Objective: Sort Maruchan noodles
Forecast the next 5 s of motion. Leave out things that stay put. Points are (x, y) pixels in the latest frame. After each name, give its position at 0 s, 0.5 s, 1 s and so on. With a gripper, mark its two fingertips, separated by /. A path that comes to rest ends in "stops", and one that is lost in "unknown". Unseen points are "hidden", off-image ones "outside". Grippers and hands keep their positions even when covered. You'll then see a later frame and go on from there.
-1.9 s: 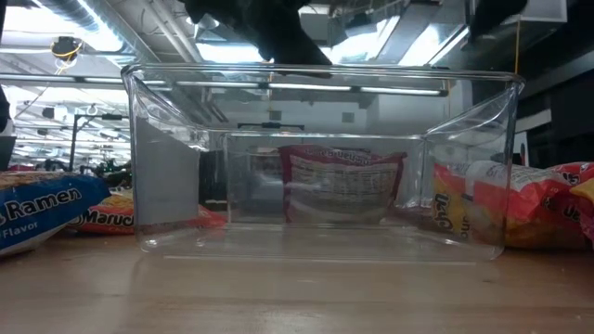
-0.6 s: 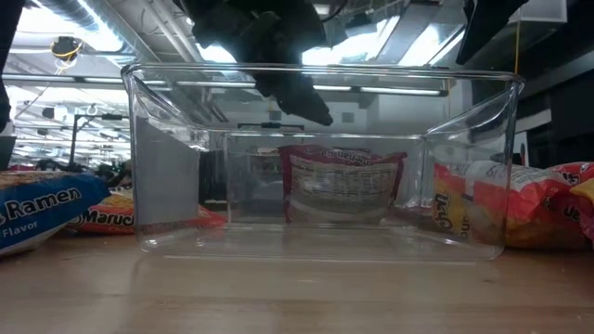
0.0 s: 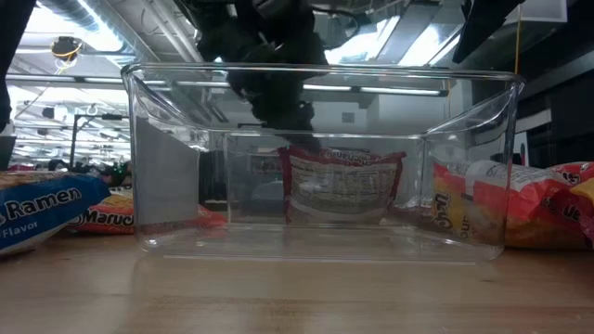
dark red ramen packet: (341, 186) (339, 187) (340, 189) (343, 191) (343, 193) (341, 196) stops
robot's left gripper: (322, 155)/(316, 148) (314, 164)/(309, 160) (311, 172)/(309, 172) (319, 162)/(316, 156) (331, 157)/(330, 150) (327, 189)/(326, 187) (334, 182)/(335, 180) (290, 82)/(290, 76) (186, 76)/(185, 65) (136, 174)/(139, 169) (135, 211)/(143, 196)

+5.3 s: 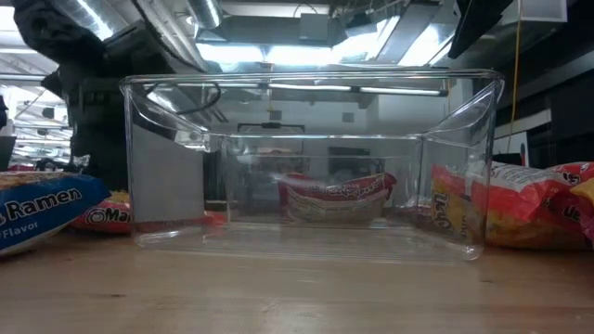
orange Maruchan ramen packet: (143, 212) (145, 204) (142, 199) (129, 183) (121, 135) (152, 71) (218, 20) (267, 45) (281, 91) (281, 103) (278, 123)
robot's left gripper: (128, 218)/(134, 193) (133, 214)/(136, 204) (130, 208)/(131, 205) (143, 157)/(144, 156) (137, 116)/(138, 114) (159, 59)/(160, 57) (221, 3)/(221, 1) (270, 27)/(270, 25) (279, 64)/(278, 63) (279, 75)/(278, 73) (272, 83)/(272, 81)

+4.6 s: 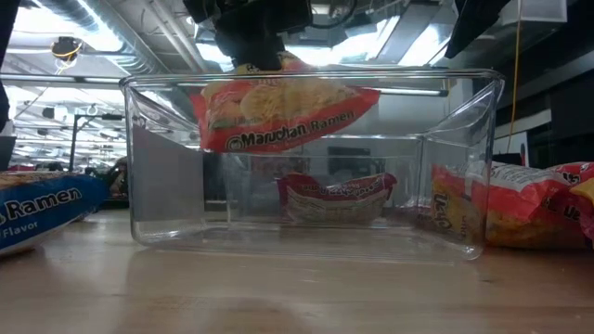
orange Maruchan ramen packet: (281, 105) (277, 127) (271, 148) (265, 168) (260, 186) (262, 192) (262, 199) (253, 207) stops
robot's left gripper: (276, 73)/(275, 71) (279, 84)/(278, 82) (281, 117)/(280, 115) (259, 125)/(257, 122) (262, 139)/(248, 124) (292, 82)/(284, 74) (285, 161)/(285, 161) (286, 178)/(286, 178) (290, 118)/(290, 118) (279, 195)/(279, 195) (296, 142)/(296, 142)
robot's right gripper: (452, 39)/(448, 50) (452, 39)/(448, 50) (452, 39)/(448, 50) (453, 39)/(448, 50) (455, 39)/(451, 50) (455, 39)/(450, 50) (455, 39)/(451, 51) (456, 39)/(451, 51) (455, 39)/(450, 50) (455, 39)/(450, 50) (481, 45)/(474, 58)

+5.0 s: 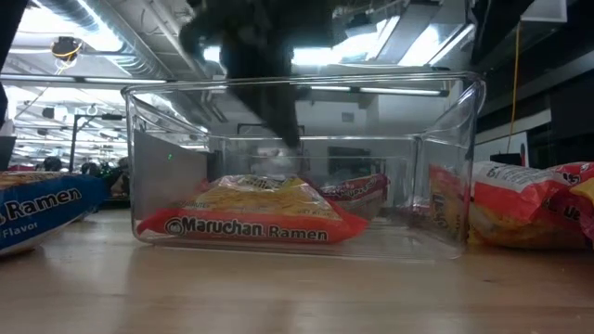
orange Maruchan ramen packet: (568, 197) (568, 197) (568, 200) (565, 205) (564, 204) (543, 119) hidden hidden hidden hidden hidden
robot's left gripper: (296, 142)/(296, 142) (304, 19)/(300, 12) outside outside outside outside outside outside outside outside outside
robot's right gripper: (481, 45)/(474, 58) outside/(580, 127) outside/(564, 160) outside/(592, 207) outside (567, 107)/(567, 107) outside outside outside outside outside

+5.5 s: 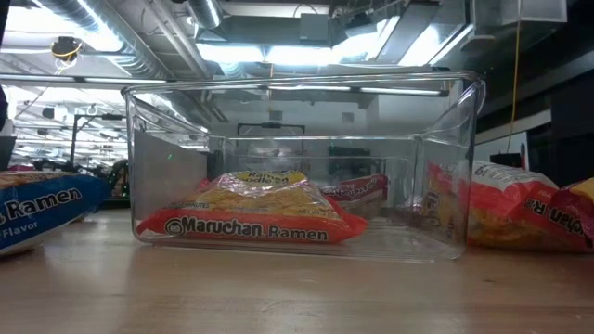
orange Maruchan ramen packet: hidden hidden hidden (394, 7) (374, 25) (345, 58) (332, 83) (290, 79) (268, 74) (268, 82) (260, 100)
robot's left gripper: outside outside outside outside (350, 34)/(351, 20) (328, 52)/(333, 35) (320, 71)/(327, 55) (285, 67)/(292, 50) (272, 57)/(279, 43) (255, 82)/(260, 68) (254, 87)/(259, 73)

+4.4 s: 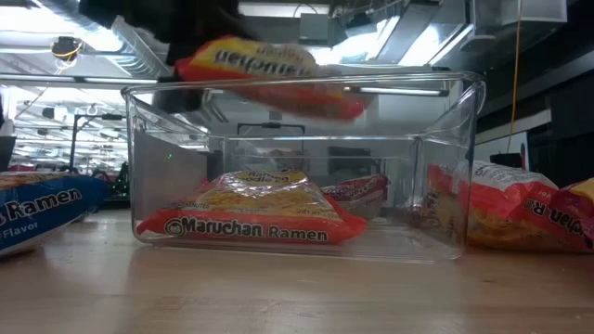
orange Maruchan ramen packet: (269, 79) (261, 96) (256, 112) (251, 123) (243, 124) (239, 142) (236, 148) (235, 149) (235, 149) (236, 152) (237, 157)
robot's left gripper: (262, 69)/(267, 54) (254, 87)/(259, 72) (253, 90)/(260, 68) (250, 97)/(260, 56) (241, 95)/(249, 52) (229, 117)/(240, 79) (224, 124)/(235, 87) (250, 99)/(257, 63) (289, 29)/outside (293, 5)/outside (293, 1)/outside
robot's right gripper: outside outside outside outside outside outside/(345, 3) (302, 49)/(296, 65) (297, 73)/(294, 83) (263, 72)/(263, 82) (272, 108)/(268, 119) (288, 115)/(291, 122)

